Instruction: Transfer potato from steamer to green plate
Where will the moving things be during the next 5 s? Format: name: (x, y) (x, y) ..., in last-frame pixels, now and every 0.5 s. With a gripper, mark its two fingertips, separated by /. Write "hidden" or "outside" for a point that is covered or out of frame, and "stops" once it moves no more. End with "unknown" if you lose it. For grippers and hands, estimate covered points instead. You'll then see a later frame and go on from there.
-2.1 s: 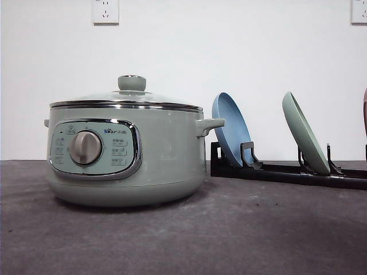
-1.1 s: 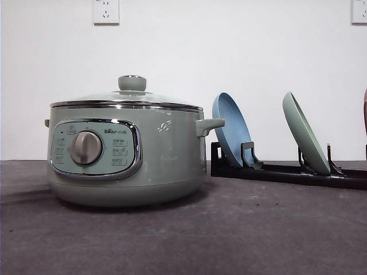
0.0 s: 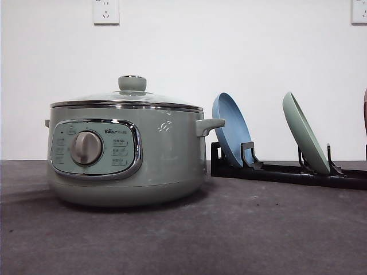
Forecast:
green plate: (306, 134) (306, 134) (306, 134) (306, 134) (306, 134) (306, 134) (308, 122) (315, 85) (322, 48) (330, 38) (332, 100)
robot's right gripper: outside outside outside/(297, 31) (270, 44)/(297, 66) (271, 87)/(292, 101) (275, 101)/(283, 107) (277, 98)/(277, 98) (272, 17)/(272, 17) outside outside (289, 93)/(289, 93)

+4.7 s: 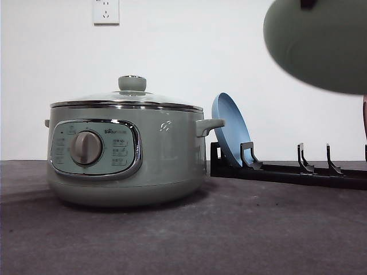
green plate: (335, 41) (329, 150) (324, 200) (323, 218) (323, 223) stops
robot's left gripper: outside outside outside outside outside outside outside (89, 31)/(125, 12) (131, 76)/(162, 67) (139, 96)/(169, 89) (149, 96)/(162, 93)
robot's right gripper: (299, 16)/(299, 16) (291, 146)/(291, 146) (277, 209)/(277, 209) (226, 216)/(268, 208) (191, 1)/(238, 35) outside outside outside outside stops

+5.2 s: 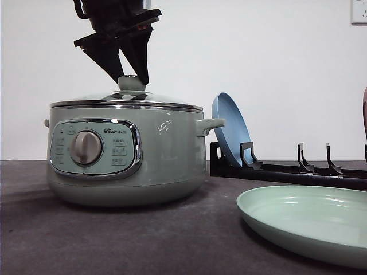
glass lid with knob: (127, 99) (127, 93) (127, 60) (73, 67) (27, 70) (12, 71) stops
robot's left gripper: (154, 94)/(155, 94) (154, 89)/(154, 89) (152, 50)/(152, 50) (106, 59)/(106, 59) (41, 63)/(41, 63) (31, 64)/(31, 64) stops
robot's right gripper: outside outside outside outside outside outside/(289, 20) (145, 28)/(176, 57) (110, 86)/(140, 99) (104, 129)/(134, 132) (109, 155)/(132, 155) (120, 152)/(129, 152)

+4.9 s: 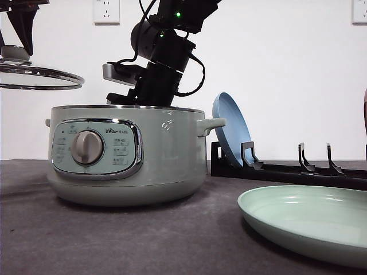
glass lid with knob: (12, 71) (12, 71) (12, 71) (14, 72) (22, 72) (24, 72) (29, 71) (40, 71) (56, 69) (100, 65) (118, 69)
orange-brown potato: hidden (169, 42) hidden (359, 120) (347, 181) (339, 205) (338, 207) stops
robot's left gripper: (30, 64)/(30, 64) (30, 64)/(30, 64) (30, 64)/(30, 64) (33, 64)/(33, 64) (43, 64)/(43, 64) (44, 64)/(44, 64) (44, 64)/(44, 64) (50, 64)/(50, 64) (76, 63)/(76, 63) (128, 56)/(128, 56) (148, 57)/(148, 57)
robot's right gripper: (118, 156)/(128, 156) (158, 50)/(167, 55) outside (351, 85)/(366, 91) (328, 192)/(345, 197) (310, 209)/(342, 216) (295, 101)/(335, 117) outside outside outside outside

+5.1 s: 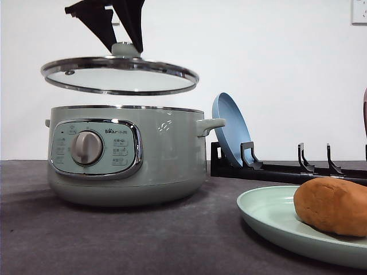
glass lid with knob: (120, 70) (122, 85) (125, 91) (128, 96) stops
robot's left gripper: (148, 63)/(148, 63) (149, 76)/(149, 76) (154, 89)/(154, 89) (155, 91)/(155, 91) (155, 92)/(155, 92) (156, 93)/(156, 92) (146, 94)/(173, 87) (139, 79)/(171, 68) outside outside outside

